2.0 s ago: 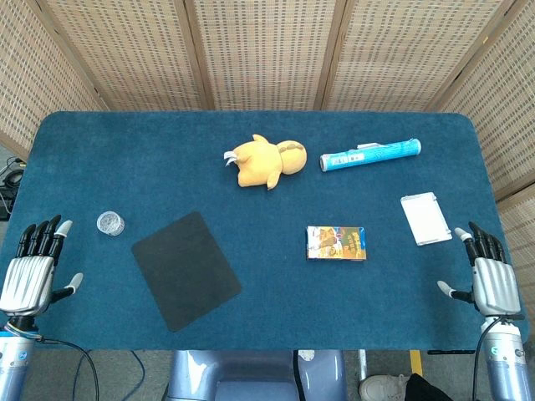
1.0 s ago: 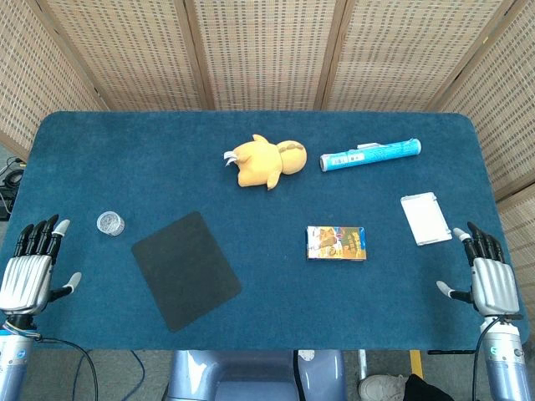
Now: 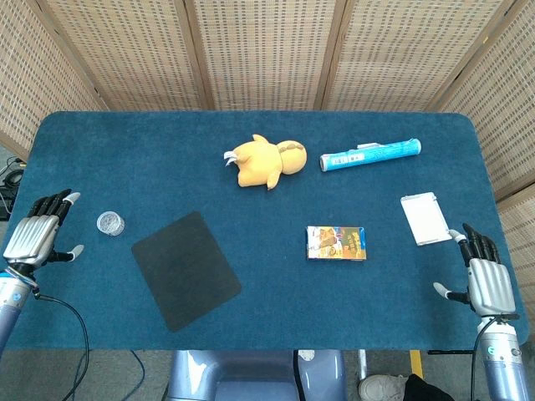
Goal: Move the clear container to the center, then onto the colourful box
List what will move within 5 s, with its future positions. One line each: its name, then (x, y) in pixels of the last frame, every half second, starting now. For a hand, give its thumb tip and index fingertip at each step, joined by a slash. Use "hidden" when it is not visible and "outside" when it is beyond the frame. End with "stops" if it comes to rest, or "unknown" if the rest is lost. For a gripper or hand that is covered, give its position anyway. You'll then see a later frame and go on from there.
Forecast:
small clear round container: (110, 223) (110, 223) (110, 223) (110, 223) (110, 223) (110, 230) (120, 218) (192, 220) (236, 236) (255, 244) (257, 245)
left robot hand: (82, 246)/(79, 194) (81, 243)/(82, 199) (89, 240)/(94, 200) (100, 240)/(106, 202) (107, 243)/(113, 208) (110, 242)/(115, 214) (119, 231)/(125, 203) (186, 234)/(200, 204) (230, 249)/(246, 221) (246, 255)/(267, 221) (232, 252)/(249, 211)
right robot hand: (435, 284)/(450, 231) (431, 285)/(446, 233) (430, 286)/(445, 234) (431, 287)/(445, 234) (431, 287)/(446, 234) (432, 286)/(448, 233) (434, 284)/(450, 231) (436, 283)/(454, 231) (438, 282)/(457, 229) (442, 281)/(462, 229) (443, 281)/(464, 228)

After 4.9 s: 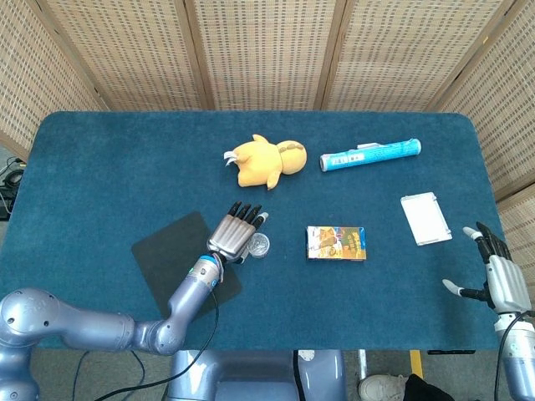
left robot hand: (247, 252)/(267, 215) (172, 249)/(177, 199) (97, 263)/(86, 209) (93, 266)/(82, 213) (99, 267)/(89, 213) (98, 266)/(89, 212) (96, 264)/(87, 211) stops
right robot hand: (444, 281)/(465, 228) (441, 280)/(460, 228) (425, 278)/(439, 225) (366, 273)/(364, 221) (303, 274)/(290, 228) (273, 269)/(259, 225) (265, 264)/(251, 223) (261, 261)/(248, 225) (260, 260)/(249, 229) (261, 263)/(253, 237) (261, 265)/(253, 240)

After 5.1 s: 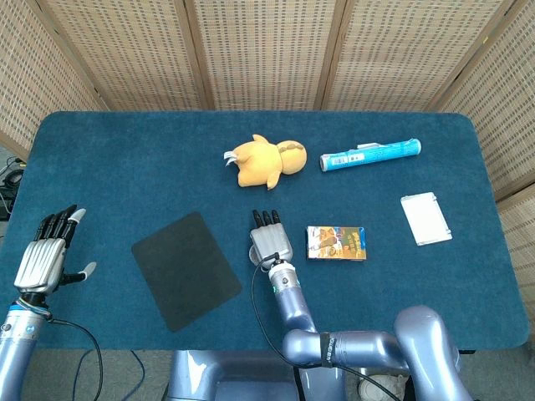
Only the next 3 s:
small clear round container: (261, 253) (268, 241) (316, 232) (337, 235) (333, 236) stops
left robot hand: (94, 263)/(84, 210) (91, 261)/(80, 208) (92, 263)/(81, 210) (90, 263)/(79, 209) (90, 263)/(79, 209) (86, 264)/(73, 210) (82, 273)/(69, 219)
right robot hand: (261, 265)/(253, 240) (269, 254)/(260, 226) (317, 245)/(309, 216) (339, 248)/(332, 219) (339, 251)/(330, 215) (349, 251)/(339, 207) (368, 264)/(368, 209)

